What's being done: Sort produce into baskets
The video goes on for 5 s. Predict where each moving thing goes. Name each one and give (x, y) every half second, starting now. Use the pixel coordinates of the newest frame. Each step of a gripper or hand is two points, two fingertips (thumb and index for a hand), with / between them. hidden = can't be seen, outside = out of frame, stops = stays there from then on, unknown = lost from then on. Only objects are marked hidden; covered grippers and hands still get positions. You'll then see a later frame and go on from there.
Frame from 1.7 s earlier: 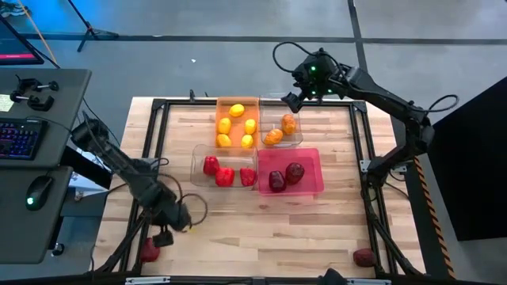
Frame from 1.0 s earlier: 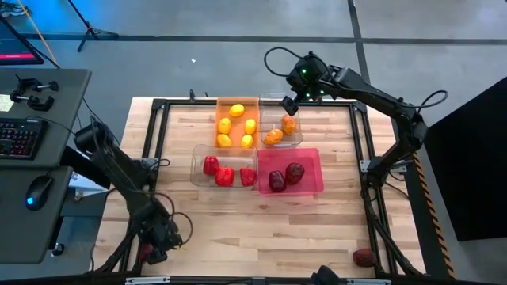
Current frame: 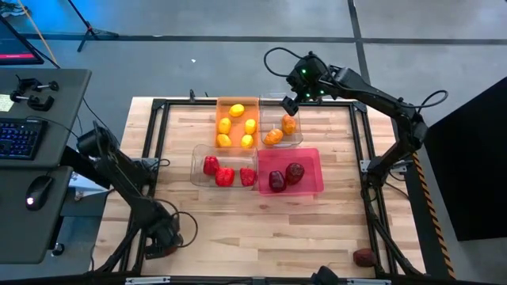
dark red apple: (166, 245) hidden hidden hidden hidden (233, 158) (271, 150) (276, 152) (270, 163) stops
robot's left gripper: (148, 233)/(150, 251) (156, 242)/(159, 259) (167, 234)/(166, 252) (169, 230)/(168, 248) (172, 206)/(175, 220) (240, 146)/(244, 160) (277, 146)/(283, 158) (281, 147)/(287, 160) (258, 137)/(263, 155) (232, 105)/(243, 123) (222, 93)/(234, 110)
robot's right gripper: (280, 104)/(291, 92) (282, 106)/(292, 94) (284, 108)/(294, 96) (284, 108)/(294, 96) (285, 108)/(294, 94) (294, 107)/(303, 93) (305, 104)/(315, 91) (308, 105)/(319, 91) (309, 126)/(317, 113) (329, 186)/(339, 179) (350, 238)/(358, 221)

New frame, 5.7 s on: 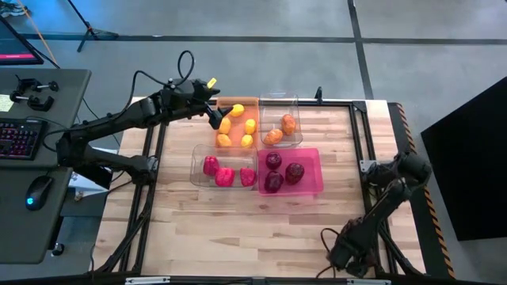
robot's left gripper: (220, 91)/(232, 107) (213, 84)/(225, 101) (189, 73)/(200, 91) (207, 103)/(215, 115) (218, 114)/(221, 123) (219, 117)/(223, 126) (218, 116)/(222, 124) (218, 116)/(222, 124) (218, 116)/(222, 124) (217, 113)/(221, 121) (218, 126)/(220, 135)
robot's right gripper: (368, 270)/(374, 251) (369, 268)/(372, 254) (329, 211)/(335, 199) (302, 169)/(310, 158) (302, 161)/(310, 150) (297, 157)/(305, 147) (302, 161)/(309, 151) (301, 162)/(309, 154) (300, 161)/(309, 154) (297, 158)/(308, 149) (295, 136)/(304, 122)

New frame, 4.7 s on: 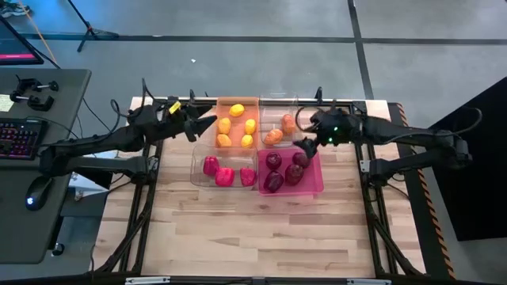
robot's left gripper: (213, 107)/(217, 117) (214, 136)/(215, 145) (199, 139)/(199, 143) (199, 144)/(199, 145) stops
robot's right gripper: (294, 143)/(304, 133) (296, 137)/(304, 122) (297, 141)/(305, 128) (317, 150)/(322, 139) (315, 157)/(315, 152) (312, 160)/(312, 160) (312, 167)/(312, 167) (313, 167)/(313, 167) (321, 162)/(321, 162) stops

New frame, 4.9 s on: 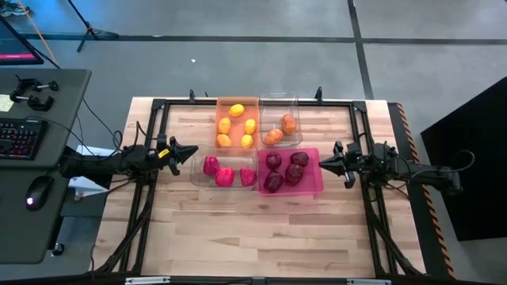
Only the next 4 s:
human hand: outside (1, 249)/(8, 240) (5, 252)/(17, 239) (9, 255)/(25, 239) outside (25, 196)/(44, 183) (25, 193)/(38, 176) stops

